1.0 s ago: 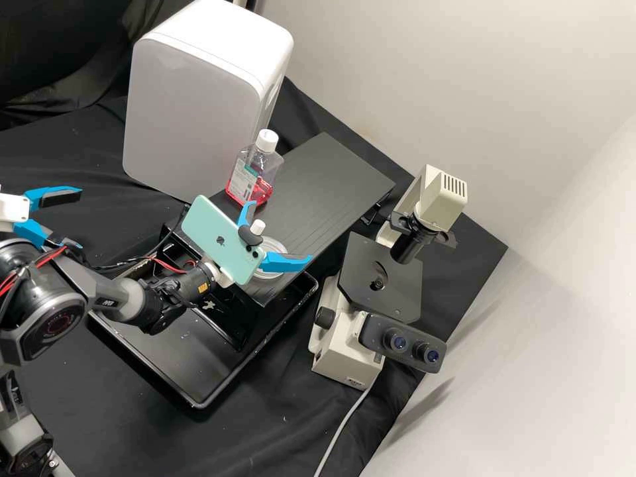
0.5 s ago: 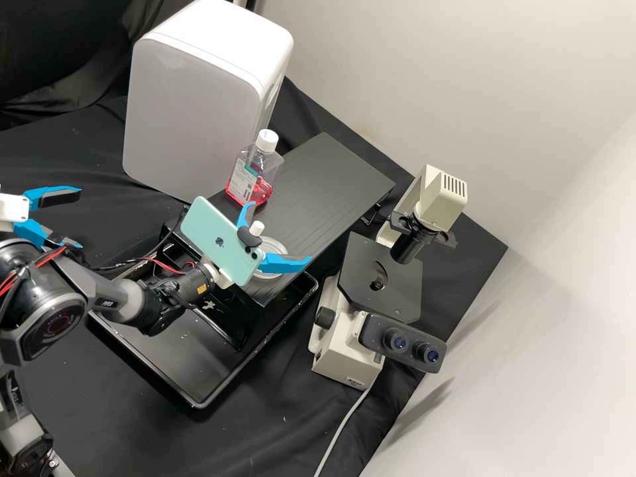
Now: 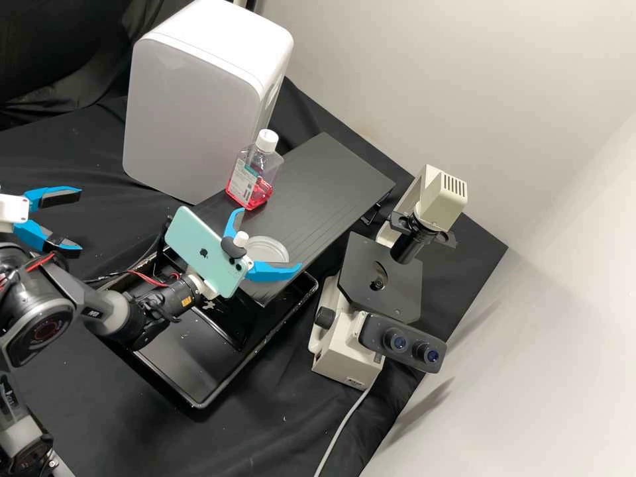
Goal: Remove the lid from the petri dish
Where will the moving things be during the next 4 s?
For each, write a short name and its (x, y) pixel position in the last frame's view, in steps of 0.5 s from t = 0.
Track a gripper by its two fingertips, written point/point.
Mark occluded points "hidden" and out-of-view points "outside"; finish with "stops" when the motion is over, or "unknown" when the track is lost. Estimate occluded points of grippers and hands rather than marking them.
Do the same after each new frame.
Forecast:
clear round petri dish lid: (264, 255) (264, 255) (264, 255) (264, 254) (264, 254) (263, 253) (263, 251) (262, 245) (251, 234)
robot's right gripper: (297, 268)/(243, 213) (293, 282)/(241, 228) (288, 270)/(249, 232) (286, 269)/(248, 232) (286, 268)/(248, 231) (285, 258)/(245, 221) (261, 235)/(217, 203) (254, 233)/(209, 202) (263, 243)/(202, 200)

